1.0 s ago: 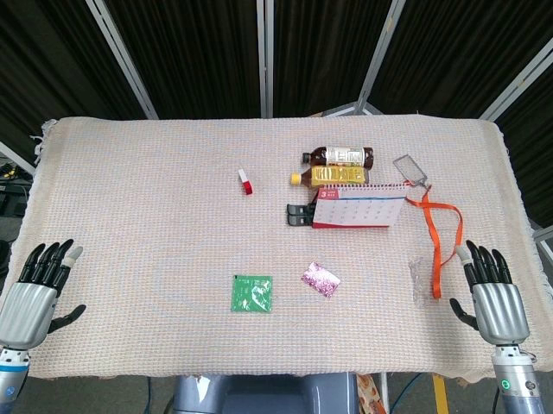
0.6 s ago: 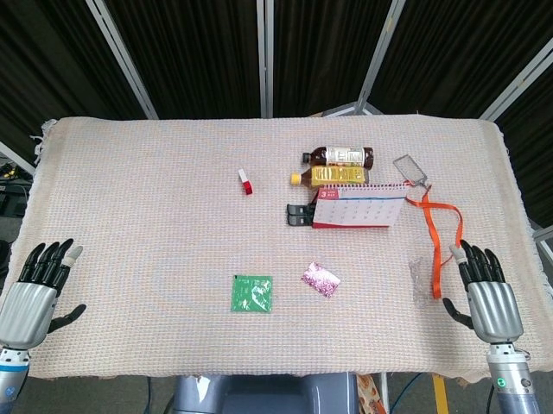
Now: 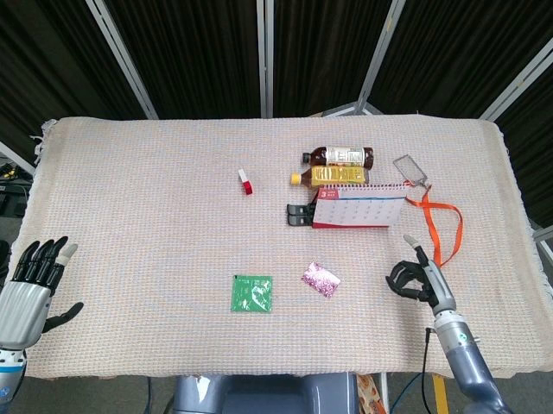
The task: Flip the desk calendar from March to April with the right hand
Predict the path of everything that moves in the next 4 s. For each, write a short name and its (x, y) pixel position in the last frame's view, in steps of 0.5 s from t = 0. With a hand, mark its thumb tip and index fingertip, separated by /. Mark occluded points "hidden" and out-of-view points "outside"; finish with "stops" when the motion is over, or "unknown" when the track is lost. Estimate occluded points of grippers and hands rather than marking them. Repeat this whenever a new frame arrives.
desk calendar: (358, 206) (358, 206) (358, 206) (356, 204) (350, 201) (343, 195) (342, 185) (344, 177) (343, 177)
black stapler: (303, 215) (303, 215) (303, 215) (302, 216) (296, 215) (289, 212) stops
right robot hand: (387, 278)/(404, 235) (375, 260)/(393, 230) (369, 256)/(387, 227) (358, 246)/(376, 218) (340, 242)/(355, 212) (330, 231)/(338, 199) (343, 208)/(346, 175) (353, 200)/(358, 159) (354, 210)/(359, 161)

